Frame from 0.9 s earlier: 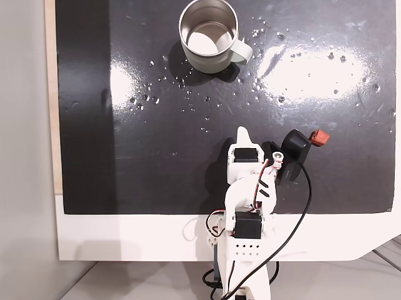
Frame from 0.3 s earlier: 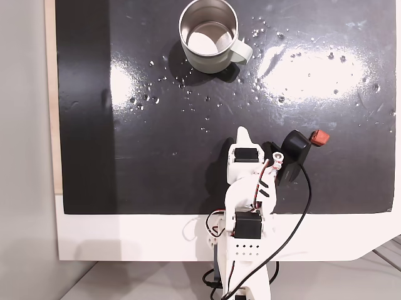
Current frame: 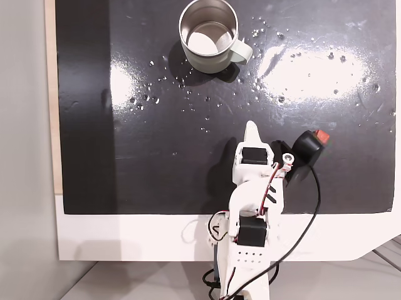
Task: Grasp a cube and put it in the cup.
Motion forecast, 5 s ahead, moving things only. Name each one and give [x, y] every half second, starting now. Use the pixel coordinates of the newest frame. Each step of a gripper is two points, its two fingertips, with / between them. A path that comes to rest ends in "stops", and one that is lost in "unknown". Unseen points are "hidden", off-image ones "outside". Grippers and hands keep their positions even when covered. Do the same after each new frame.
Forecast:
gripper: [254, 124]/[254, 124] [278, 106]/[278, 106] [340, 114]/[341, 114] [352, 126]/[352, 126] [332, 142]/[332, 142] [326, 146]/[334, 140] [323, 147]/[346, 129] [319, 145]/[340, 127] [310, 148]/[329, 131] [307, 149]/[323, 134] [308, 150]/[315, 144]

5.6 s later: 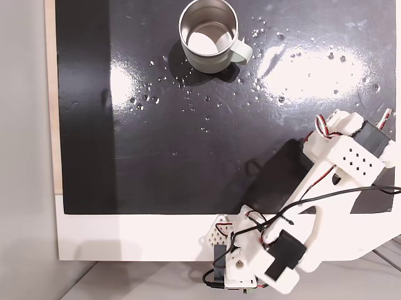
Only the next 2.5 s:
red cube: [312, 141] [313, 121] [299, 104] hidden hidden hidden
gripper: [310, 143]/[317, 136] [309, 125]/[318, 116] [297, 109]/[305, 99] [268, 71]/[275, 59] [236, 34]/[241, 21] [205, 27]/[207, 14]

